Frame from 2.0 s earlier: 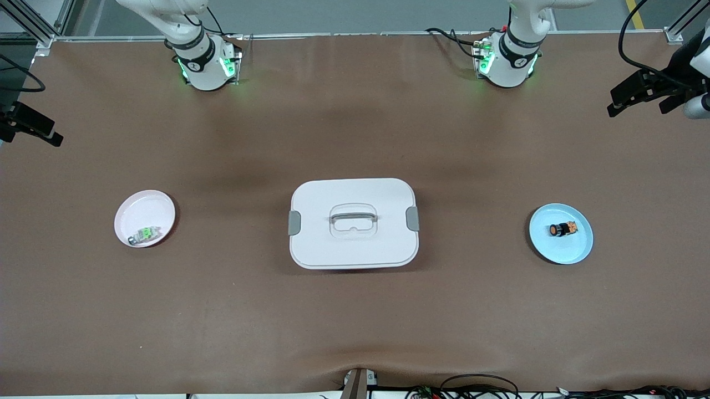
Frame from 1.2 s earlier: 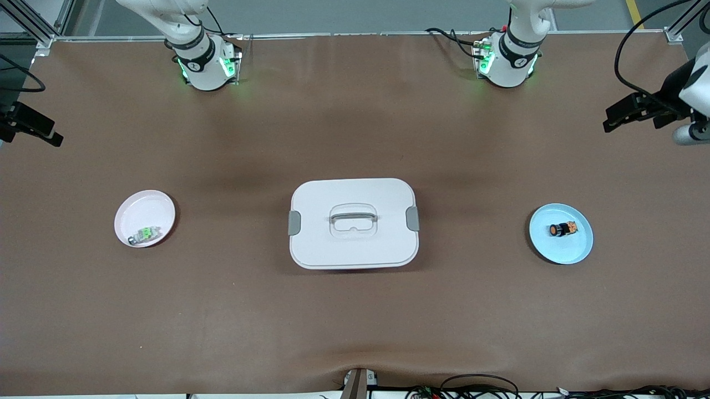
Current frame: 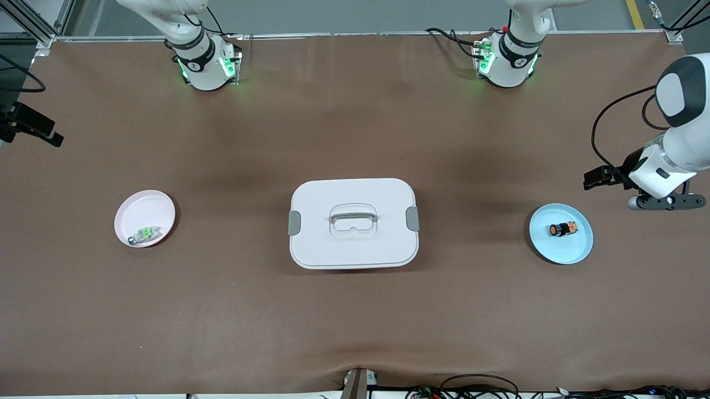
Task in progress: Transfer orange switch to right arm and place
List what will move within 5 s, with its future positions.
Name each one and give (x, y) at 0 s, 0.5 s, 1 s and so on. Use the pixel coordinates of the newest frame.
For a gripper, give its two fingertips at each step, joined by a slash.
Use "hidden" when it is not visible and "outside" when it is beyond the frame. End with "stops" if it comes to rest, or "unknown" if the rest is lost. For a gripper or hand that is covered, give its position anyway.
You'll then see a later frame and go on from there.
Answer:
robot's left gripper: (586, 187)/(623, 187) (576, 197)/(610, 197) (571, 207)/(604, 206) (565, 217)/(596, 215) (560, 225)/(590, 224) (556, 232)/(586, 230) (552, 235)/(581, 234) (550, 234)/(579, 233) (549, 233)/(578, 232) stops

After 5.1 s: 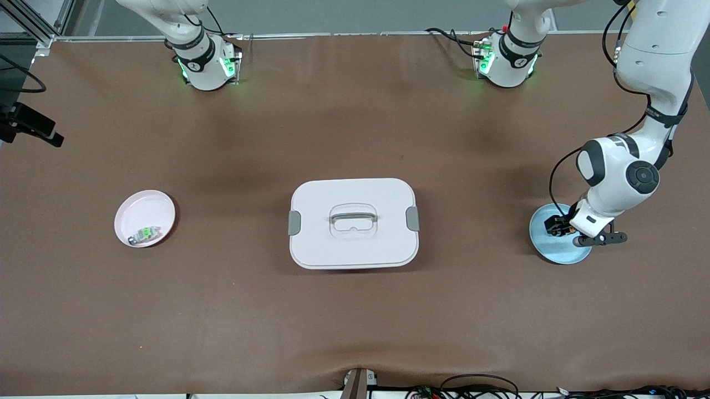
orange and black switch: (564, 229) (567, 228) (558, 227) (530, 226) (491, 222) (431, 202) (401, 186) (376, 171) (359, 161) (351, 157) (349, 156)
robot's left gripper: (550, 232)/(575, 229) (553, 232)/(574, 230) (550, 230)/(572, 226) (520, 236)/(539, 225) (477, 235)/(493, 218) (416, 218)/(429, 197) (386, 206)/(398, 182) (362, 190)/(373, 165) (343, 176)/(356, 152) (337, 171)/(350, 148) (337, 172)/(350, 148)
robot's right gripper: (16, 139)/(60, 143) (16, 139)/(60, 143) (16, 139)/(60, 143) (17, 140)/(62, 143) (24, 142)/(69, 145) (60, 144)/(104, 143) (172, 122)/(213, 117) (258, 132)/(295, 127) (292, 145)/(323, 147) (320, 151)/(349, 155) (330, 152)/(357, 156)

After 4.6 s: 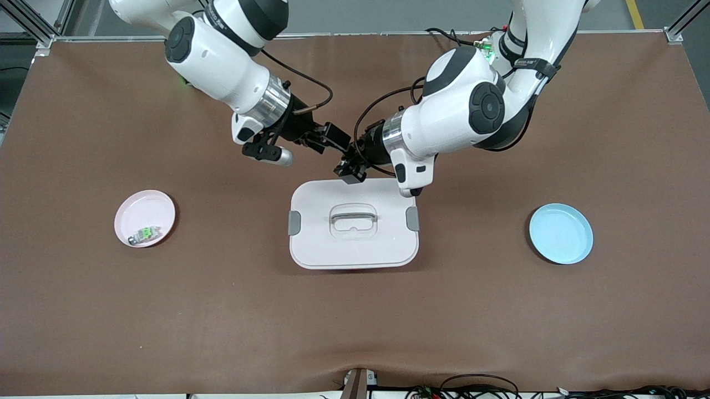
orange and black switch: (349, 156) (349, 156) (350, 156) (350, 156) (351, 156) (350, 156) (349, 156) (348, 157) (347, 158) (325, 157) (259, 157)
robot's left gripper: (337, 171)/(350, 148) (337, 172)/(350, 149) (338, 173)/(351, 150) (339, 174)/(353, 150) (339, 174)/(352, 150) (340, 174)/(353, 151) (338, 173)/(351, 150) (338, 173)/(351, 149) (340, 180)/(357, 148) (383, 207)/(396, 174) (465, 241)/(480, 209)
robot's right gripper: (323, 151)/(352, 155) (332, 152)/(358, 156) (336, 148)/(361, 152) (342, 149)/(366, 151) (341, 152)/(366, 152) (342, 154)/(367, 154) (351, 156)/(366, 156) (355, 156)/(365, 156) (356, 156)/(365, 156) (336, 142)/(346, 141) (259, 147)/(271, 142)

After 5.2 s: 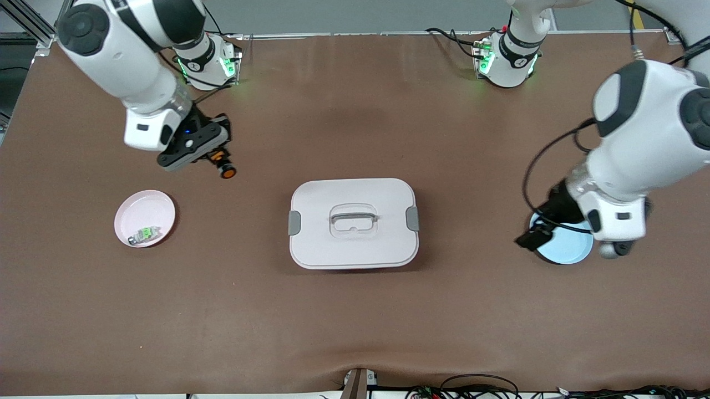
orange and black switch: (223, 165) (162, 181) (119, 191) (94, 197) (110, 199) (124, 203) (135, 207) (139, 207) stops
robot's left gripper: (518, 243)/(537, 213) (583, 236)/(614, 213) (629, 195)/(674, 184) (627, 165)/(676, 157) (617, 145)/(666, 140) (612, 137)/(661, 133) (607, 132)/(655, 129) (605, 130)/(652, 127) (613, 132)/(660, 129) (619, 136)/(666, 132) (627, 136)/(673, 131)
robot's right gripper: (218, 160)/(230, 153) (142, 182)/(153, 172) (92, 195)/(102, 183) (81, 202)/(88, 191) (99, 204)/(104, 194) (113, 209)/(116, 199) (125, 214)/(128, 204) (130, 213)/(132, 204) (133, 211)/(136, 202) (128, 219)/(133, 199) (124, 223)/(132, 197)

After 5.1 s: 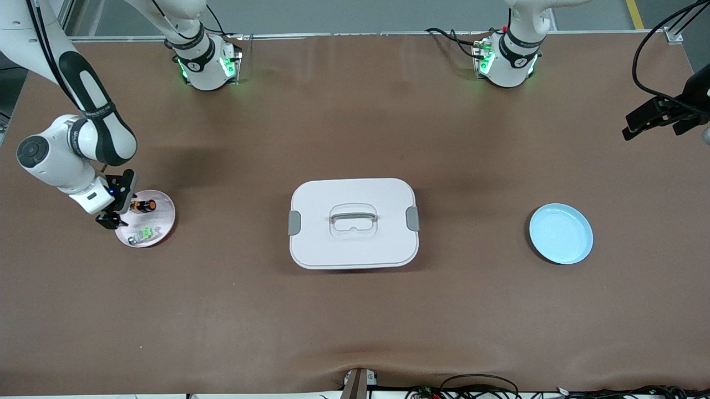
robot's left gripper: (626, 136)/(673, 132) (619, 138)/(665, 133) (619, 136)/(664, 131) (621, 131)/(667, 126) (619, 141)/(665, 135) (618, 140)/(664, 136) (609, 133)/(659, 131) (610, 127)/(660, 124) stops
robot's right gripper: (124, 224)/(132, 198) (113, 227)/(134, 203) (114, 224)/(144, 212) (115, 227)/(146, 228) (105, 231)/(137, 232) (90, 216)/(125, 217) (49, 197)/(91, 198) (34, 186)/(79, 186) stops

